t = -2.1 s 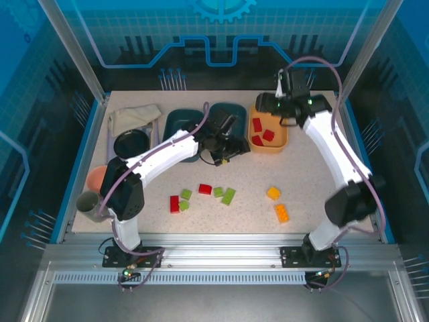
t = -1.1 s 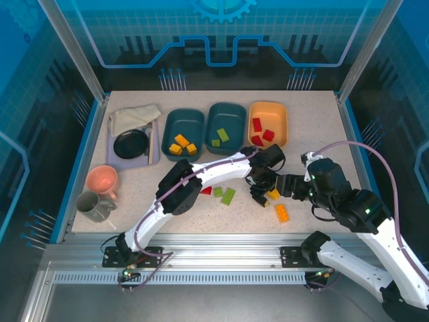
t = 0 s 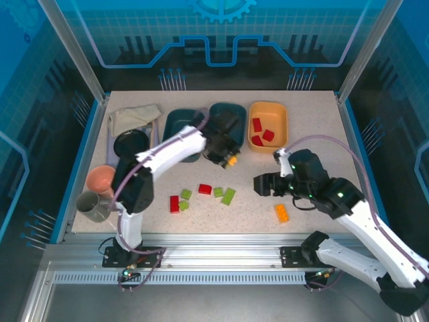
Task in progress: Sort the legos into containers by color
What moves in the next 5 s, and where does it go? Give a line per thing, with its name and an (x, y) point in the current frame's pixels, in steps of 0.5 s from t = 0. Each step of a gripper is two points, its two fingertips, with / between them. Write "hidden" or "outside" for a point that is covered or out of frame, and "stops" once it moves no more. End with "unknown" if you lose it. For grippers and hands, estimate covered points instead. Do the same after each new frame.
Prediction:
small yellow lego brick: (231, 160) (189, 132) (183, 127) (181, 132) (181, 131) (181, 131) (181, 131) (181, 131) (181, 131) hidden hidden
long green lego brick: (229, 196) (229, 196) (229, 196) (229, 196) hidden hidden hidden (230, 196) (233, 187) (231, 163) (230, 138)
robot's left gripper: (229, 165)/(235, 159) (183, 131)/(189, 127) (179, 129)/(185, 125) (175, 136)/(186, 131) (175, 120)/(190, 111) (165, 178)/(181, 169) (159, 193)/(174, 183) (162, 194)/(177, 184) (175, 190)/(190, 182) (182, 155)/(195, 144) (183, 147)/(196, 135)
robot's right gripper: (255, 181)/(272, 178) (213, 165)/(229, 161) (203, 140)/(219, 140) (208, 144)/(224, 144) (221, 164)/(237, 164) (217, 206)/(236, 204) (218, 204)/(236, 204) (227, 197)/(238, 198) (234, 192)/(241, 192) (227, 139)/(234, 139) (227, 138)/(233, 138)

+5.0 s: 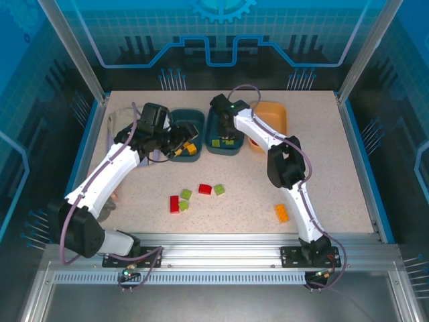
long yellow-orange lego brick: (282, 213) (282, 213) (282, 213) (282, 213) (282, 213) (280, 214) (274, 214) (253, 192) (215, 148) (187, 126) (192, 133)
robot's left gripper: (183, 147)/(196, 135) (183, 150)/(196, 139) (175, 171)/(189, 161) (213, 192)/(229, 186) (266, 210)/(283, 207) (269, 215)/(286, 211) (268, 215)/(278, 213) (252, 206)/(260, 204) (198, 139)/(205, 135) (184, 125)/(191, 123) (187, 133)/(195, 130)
robot's right gripper: (227, 138)/(233, 138) (224, 136)/(237, 140) (216, 121)/(231, 122) (243, 176)/(258, 171) (264, 201)/(278, 195) (269, 202)/(284, 197) (270, 203)/(285, 198) (269, 201)/(283, 196) (233, 183)/(248, 177) (215, 136)/(230, 138) (215, 133)/(229, 138)

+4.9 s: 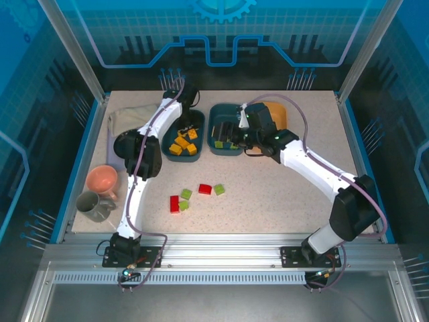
curved red lego brick: (205, 189) (205, 189) hidden (205, 189) (205, 189) hidden (255, 137) (264, 126) (268, 122) stops
robot's left gripper: (187, 133)/(194, 130) (183, 129)/(196, 123) (150, 140)/(166, 129) (139, 200)/(153, 188) (142, 202)/(156, 189) (145, 198)/(158, 186) (159, 186)/(170, 173) (199, 156)/(211, 144) (215, 142)/(227, 131) (206, 156)/(221, 148) (205, 186)/(222, 180)
robot's right gripper: (215, 133)/(229, 138) (215, 137)/(230, 139) (193, 181)/(208, 173) (187, 198)/(201, 186) (199, 195)/(209, 180) (204, 193)/(209, 186) (217, 156)/(223, 152) (263, 121)/(270, 122) (265, 121)/(274, 123) (257, 108)/(270, 110) (248, 166)/(265, 164)

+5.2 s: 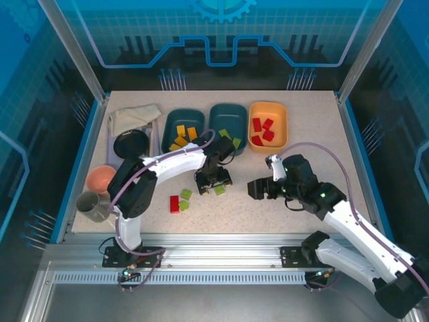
square green lego brick: (219, 190) (219, 190) (219, 190) (220, 180) (223, 133) (225, 123) stops
robot's left gripper: (208, 193)/(224, 187) (212, 192)/(224, 188) (213, 193)/(223, 189) (214, 187)/(221, 185) (218, 129)/(225, 125) (221, 124)/(227, 120) (220, 125)/(230, 118) (192, 122)/(205, 112) (138, 197)/(151, 185) (123, 222)/(137, 209) (122, 224)/(136, 211)
robot's right gripper: (248, 186)/(264, 182) (251, 191)/(266, 187) (250, 192)/(265, 189) (248, 191)/(263, 188) (242, 151)/(255, 152) (242, 132)/(255, 137) (244, 131)/(256, 136) (222, 156)/(237, 152) (192, 213)/(206, 203) (172, 223)/(185, 218) (169, 215)/(184, 211)

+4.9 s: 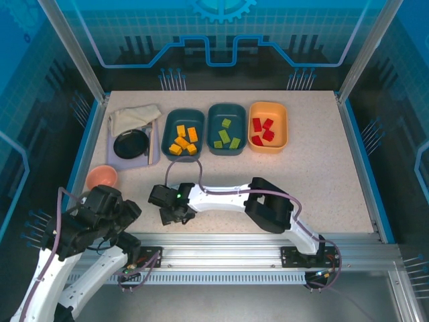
long red lego brick: hidden (174, 204) (174, 205) hidden hidden (269, 120) (273, 124) (275, 128) stops
robot's left gripper: (122, 224)/(136, 211) (123, 224)/(136, 211) (126, 223)/(139, 210) (123, 226)/(136, 212) (170, 182)/(180, 169) (208, 149)/(219, 138) (221, 141)/(232, 131) (216, 144)/(228, 135) (174, 175)/(187, 165) (139, 201)/(151, 187) (137, 208)/(148, 194)
robot's right gripper: (169, 218)/(184, 214) (168, 209)/(181, 205) (173, 208)/(180, 206) (172, 200)/(179, 198) (224, 140)/(231, 141) (265, 120)/(272, 121) (272, 125)/(278, 126) (265, 121)/(277, 122) (224, 119)/(239, 117) (188, 198)/(199, 185) (186, 199)/(194, 186)

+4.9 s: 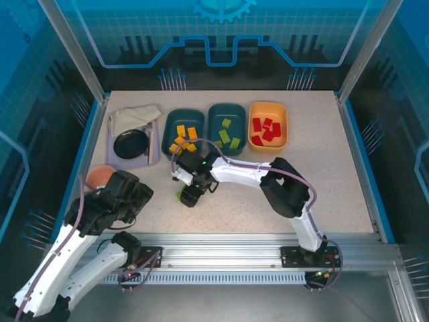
square green lego brick: (188, 189) hidden hidden hidden (231, 132) stops
robot's left gripper: (137, 207)/(148, 193) (137, 208)/(148, 194) (142, 207)/(153, 193) (168, 186)/(179, 174) (188, 161)/(199, 149) (190, 155)/(201, 144) (166, 165)/(177, 153) (135, 208)/(146, 194) (134, 210)/(145, 195) (137, 208)/(148, 194) (168, 176)/(180, 163)
robot's right gripper: (188, 202)/(197, 189) (186, 196)/(193, 186) (187, 191)/(191, 185) (212, 138)/(219, 135) (231, 133)/(237, 132) (225, 132)/(237, 130) (194, 139)/(208, 132) (172, 201)/(184, 185) (173, 201)/(181, 190) (177, 197)/(182, 191) (211, 135)/(218, 132)

